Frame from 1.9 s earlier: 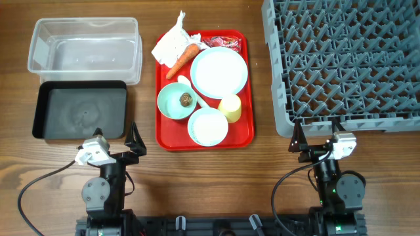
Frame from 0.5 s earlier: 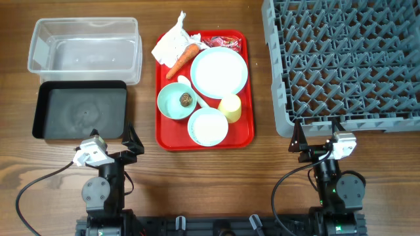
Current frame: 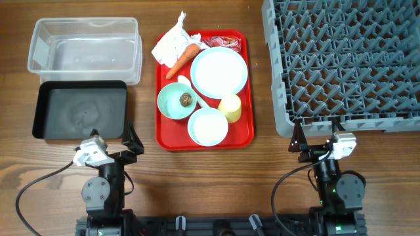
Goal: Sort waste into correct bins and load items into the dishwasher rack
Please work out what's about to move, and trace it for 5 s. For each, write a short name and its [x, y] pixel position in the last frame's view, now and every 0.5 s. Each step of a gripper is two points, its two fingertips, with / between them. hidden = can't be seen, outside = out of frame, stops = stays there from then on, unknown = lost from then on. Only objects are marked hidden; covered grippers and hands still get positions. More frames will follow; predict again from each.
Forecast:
robot's left gripper: [96, 130]/[127, 121] [96, 130]/[127, 121] [87, 122]/[120, 115] [75, 118]/[112, 112] [71, 110]/[111, 104] [89, 85]/[128, 80] [131, 81]/[164, 80] [153, 109]/[185, 110] [164, 104]/[195, 107] [164, 91]/[195, 92] [189, 95]/[208, 98]
robot's right gripper: [297, 121]/[332, 119] [298, 119]/[333, 117] [306, 115]/[344, 111] [315, 115]/[357, 109] [308, 118]/[354, 102] [281, 84]/[316, 59] [250, 79]/[269, 62] [236, 110]/[260, 100] [238, 98]/[265, 96] [245, 91]/[274, 94] [247, 90]/[276, 94]

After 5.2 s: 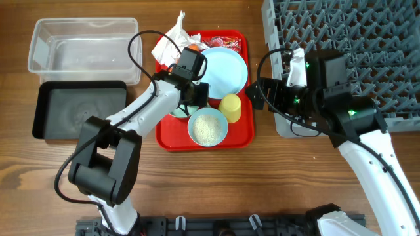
green bowl: [180, 100] [177, 100] [176, 97] [172, 94] [157, 91] [110, 99] [88, 98] [80, 91] [79, 85] [125, 71] [164, 90]
brown food scrap: hidden hidden hidden hidden hidden [90, 106] hidden hidden [61, 132] stops
robot's left gripper: [192, 94]/[205, 96] [191, 93]/[196, 94] [190, 93]/[193, 93] [191, 92]/[192, 92] [174, 80]/[174, 80] [114, 87]/[114, 87] [88, 85]/[88, 85] [69, 80]/[69, 80] [61, 78]/[61, 77] [116, 61]/[116, 61] [186, 89]/[186, 89]

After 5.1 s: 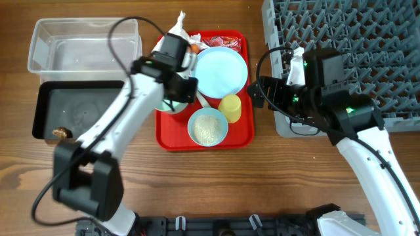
light blue bowl: [208, 127] [208, 127] [208, 127] [208, 127] [208, 127] [208, 127] hidden hidden hidden [163, 109] [117, 110]
white rice: [207, 129] [207, 129] [207, 129] [207, 129] [207, 129] hidden hidden hidden hidden [163, 112] [113, 115]
robot's left gripper: [188, 94]/[188, 94] [183, 92]/[194, 95] [183, 90]/[199, 95] [220, 116]/[235, 126] [224, 117]/[237, 126] [219, 131]/[228, 137] [224, 135]/[226, 136] [224, 134]/[224, 134] [209, 113]/[209, 113] [182, 104]/[182, 104] [126, 97]/[126, 97]
robot's right gripper: [248, 89]/[278, 94] [249, 89]/[278, 93] [249, 89]/[279, 93] [252, 88]/[283, 93] [254, 89]/[285, 95] [253, 89]/[284, 95] [255, 84]/[281, 89] [275, 66]/[300, 73] [277, 71]/[304, 79] [277, 73]/[304, 82] [277, 75]/[304, 83]

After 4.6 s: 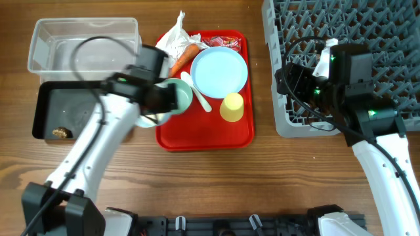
light blue bowl: [152, 110] [108, 109] [107, 100] [101, 92] [91, 90] [91, 93] [109, 87] [157, 96] [191, 113] [209, 127] [209, 127]
white rice: [152, 113] [104, 115] [102, 111] [98, 112] [95, 116] stops
robot's left gripper: [169, 102]/[169, 102] [118, 95]/[118, 95] [110, 89]/[110, 89] [93, 80]/[93, 80] [80, 80]/[80, 80] [78, 82]/[78, 82] [88, 78]/[88, 78] [166, 84]/[166, 84] [215, 126]/[216, 126] [219, 137]/[229, 144] [217, 117]/[238, 132]

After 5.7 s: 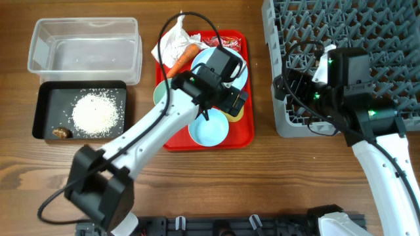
yellow cup: [232, 108] [232, 108] [232, 108] [232, 108] [232, 108] [232, 108] [233, 108] [233, 108] [233, 108] [235, 102] [264, 88]
robot's left gripper: [212, 83]/[240, 100] [214, 86]/[241, 103] [191, 76]/[220, 82] [169, 73]/[199, 68] [148, 79]/[176, 66] [150, 73]/[178, 60] [126, 55]/[158, 41] [125, 57]/[157, 43] stops
robot's right gripper: [275, 81]/[306, 92] [277, 82]/[308, 92] [267, 80]/[296, 90] [242, 84]/[270, 91] [220, 94]/[247, 97] [218, 101]/[245, 101] [222, 103]/[249, 103] [225, 105]/[246, 104] [227, 104]/[245, 103] [229, 97]/[248, 96] [262, 75]/[283, 78]

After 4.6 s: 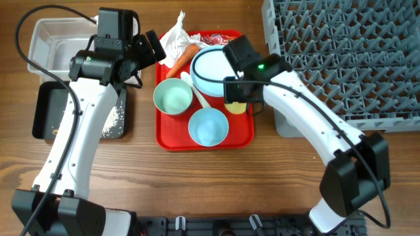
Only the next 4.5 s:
yellow cup: [236, 100] [272, 88] [311, 94] [307, 106] [303, 108] [299, 111] stops
robot's left gripper: [124, 59]/[157, 45] [124, 59]/[157, 45] [124, 59]/[157, 45] [124, 59]/[157, 45] [124, 60]/[157, 46] [124, 60]/[157, 46] [124, 60]/[157, 46] [154, 33]/[185, 32] [175, 54]/[200, 60] [173, 61]/[197, 61]
robot's right gripper: [230, 94]/[249, 93] [272, 73]/[293, 77] [318, 80]/[339, 89] [303, 96]/[321, 104] [299, 97]/[322, 107] [301, 86]/[328, 97] [262, 64]/[290, 66] [252, 66]/[284, 68] [254, 70]/[288, 73] [254, 71]/[289, 73]

